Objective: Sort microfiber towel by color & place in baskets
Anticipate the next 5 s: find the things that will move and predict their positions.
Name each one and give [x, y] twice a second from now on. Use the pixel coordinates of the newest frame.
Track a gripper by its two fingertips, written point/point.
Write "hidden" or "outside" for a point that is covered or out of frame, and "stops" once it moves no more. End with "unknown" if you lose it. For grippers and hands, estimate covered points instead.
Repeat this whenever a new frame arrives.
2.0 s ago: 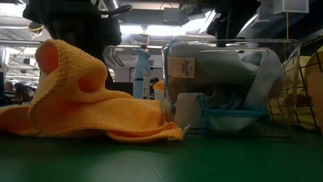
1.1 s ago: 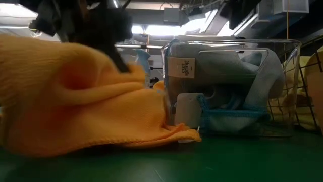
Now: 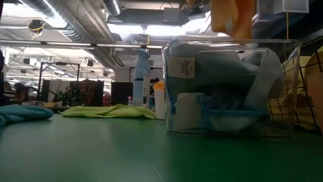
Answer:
orange microfiber towel: [232, 5] [193, 5] [185, 43] [189, 31] [191, 29] [180, 50] [180, 51] [178, 73] [177, 85] [176, 88] [176, 89]
robot's left gripper: outside outside [190, 14]/[191, 13] outside outside [183, 25]/[184, 25] [185, 26]/[185, 26] [196, 48]/[196, 48] [193, 83]/[193, 83] [189, 99]/[189, 99] [191, 87]/[193, 87]
robot's right gripper: outside/[235, 12] outside/[235, 12] outside/[235, 12] outside/[235, 12] outside/[235, 12] outside/[235, 12] [217, 30]/[215, 34] [202, 65]/[203, 68] [201, 83]/[202, 85] [202, 84]/[203, 86] [207, 75]/[208, 78]

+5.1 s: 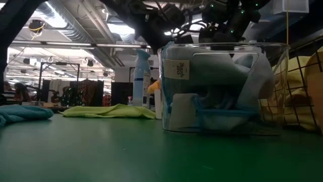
robot's left gripper: [191, 82]/[193, 81] [183, 68]/[187, 66] [152, 76]/[154, 75] [148, 86]/[150, 87] [172, 79]/[176, 78] [178, 91]/[182, 91] [176, 96]/[180, 96] [176, 83]/[180, 83] [176, 73]/[179, 72] [167, 60]/[169, 56] [171, 72]/[172, 70]
robot's right gripper: [208, 74]/[208, 77] [215, 73]/[215, 75] [223, 77]/[223, 78] [224, 83]/[223, 83] [206, 78]/[208, 78] [199, 80]/[201, 80] [196, 98]/[198, 96] [195, 85]/[196, 85] [203, 74]/[204, 74] stops

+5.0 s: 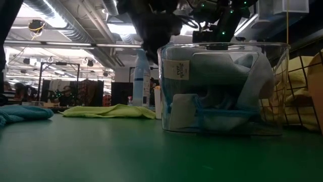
lime green microfiber towel: [108, 112] [108, 112] [108, 112] [108, 112] [108, 112] [108, 112] [108, 112] [108, 112] [108, 112] [108, 112] [121, 91]
robot's left gripper: [171, 72]/[172, 70] [181, 76]/[184, 75] [180, 91]/[183, 90] [180, 92]/[182, 91] [178, 79]/[181, 78] [173, 57]/[175, 55] [143, 58]/[144, 56] [118, 97]/[118, 98] [113, 114]/[114, 116] [114, 116]/[114, 116] [132, 75]/[132, 75]
robot's right gripper: [204, 75]/[205, 74] [204, 75]/[205, 75] [197, 81]/[198, 82] [195, 99]/[196, 98] [197, 77]/[197, 78] [205, 64]/[205, 66] [216, 52]/[215, 55] [233, 32]/[232, 37] [241, 34]/[239, 39] [222, 46]/[220, 53] [202, 11]/[197, 23]

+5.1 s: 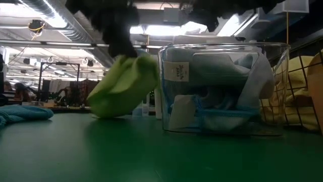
lime green microfiber towel: [124, 86] [138, 65] [153, 43] [171, 25] [204, 16] [238, 31] [255, 71] hidden hidden hidden hidden
robot's left gripper: [138, 63]/[138, 63] [168, 10]/[168, 9] outside [171, 8]/[172, 3] [170, 11]/[171, 6] [170, 11]/[171, 5] [170, 11]/[171, 5] [150, 15]/[149, 9] [43, 61]/[42, 57] [13, 75]/[12, 74] outside
robot's right gripper: [195, 5]/[190, 17] [170, 23]/[172, 32] [168, 18]/[167, 25] [176, 11]/[176, 12] outside [244, 20]/[244, 20] [256, 59]/[257, 58] [255, 67]/[261, 62] [263, 54]/[268, 54] [262, 41]/[265, 46] [261, 34]/[264, 44]

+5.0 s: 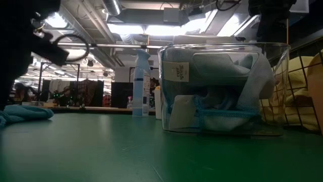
teal microfiber towel: [20, 114] [20, 113] [29, 113] [56, 100] [146, 26] [196, 3] [221, 14] [217, 50] [212, 75] [212, 74] [212, 70]
robot's left gripper: outside outside outside [56, 92]/[56, 92] outside outside outside [209, 39]/[209, 39] [206, 99]/[206, 99] [205, 99]/[206, 99] [211, 71]/[213, 69]
robot's right gripper: [261, 34]/[264, 44] [261, 34]/[264, 44] [271, 19]/[272, 33] [267, 32]/[263, 49] outside/[276, 22] [276, 1]/[270, 16] [267, 18]/[263, 30] [266, 27]/[259, 39] [268, 26]/[260, 38] [260, 24]/[253, 34] [260, 39]/[254, 49]

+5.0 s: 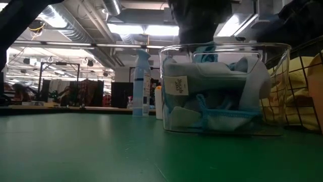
robot's left gripper: [211, 71]/[213, 69] [211, 24]/[213, 20] outside outside [102, 0]/outside [92, 18]/[90, 16] [84, 27]/[82, 25] [87, 28]/[85, 27] [87, 46]/[84, 45] stops
robot's right gripper: [260, 39]/[254, 49] [263, 40]/[256, 49] [265, 34]/[257, 45] [260, 47]/[253, 57] stops

